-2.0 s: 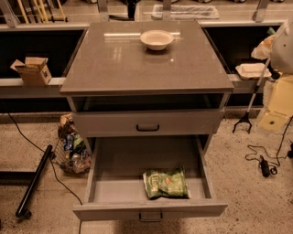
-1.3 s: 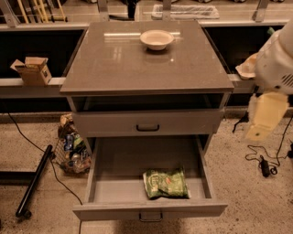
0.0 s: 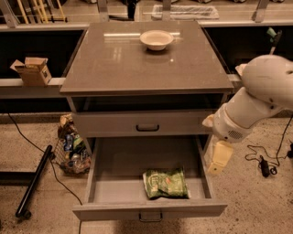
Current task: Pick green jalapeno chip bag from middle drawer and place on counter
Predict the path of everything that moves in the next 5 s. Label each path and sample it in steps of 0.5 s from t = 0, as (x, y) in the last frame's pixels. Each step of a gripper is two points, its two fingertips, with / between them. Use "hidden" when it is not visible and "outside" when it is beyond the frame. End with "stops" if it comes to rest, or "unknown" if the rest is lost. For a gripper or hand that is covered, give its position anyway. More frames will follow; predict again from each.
green jalapeno chip bag: (166, 184) (166, 184) (166, 184) (166, 184) (166, 184) (166, 184) (166, 184) (166, 184) (166, 183) (172, 180) (180, 173)
robot gripper with yellow fingers: (203, 123)/(211, 175) (195, 130)/(203, 177) (188, 139)/(198, 181) (183, 148)/(194, 186) (180, 153)/(192, 190) (175, 154)/(184, 190) (170, 155)/(179, 190) (169, 161)/(176, 191) (168, 170)/(172, 189) (174, 171)/(176, 181) (183, 166)/(185, 173)

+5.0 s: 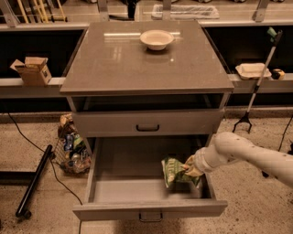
green jalapeno chip bag: (180, 173) (184, 168) (193, 157) (204, 142) (210, 133) (213, 113) (214, 84) (211, 59) (211, 56) (202, 54) (185, 54)
robot gripper with yellow fingers: (183, 166)/(185, 173) (187, 162)/(190, 169) (196, 153)/(199, 160) (209, 138)/(212, 146) (216, 129)/(218, 137) (220, 109)/(222, 118) (224, 79)/(224, 90) (223, 53)/(222, 66) (223, 49)/(221, 61) (213, 47)/(212, 59) (194, 48)/(193, 59)

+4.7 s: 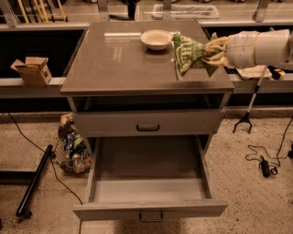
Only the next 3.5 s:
green jalapeno chip bag: (194, 54) (180, 53) (166, 53) (152, 54) (144, 59) (140, 62) stops
robot gripper with yellow fingers: (204, 48)/(203, 60) (189, 48)/(189, 59) (175, 49)/(174, 59) (160, 49)/(159, 59) (151, 51)/(151, 61) (149, 47)/(148, 68) (157, 32)/(148, 81) (163, 31)/(153, 81)

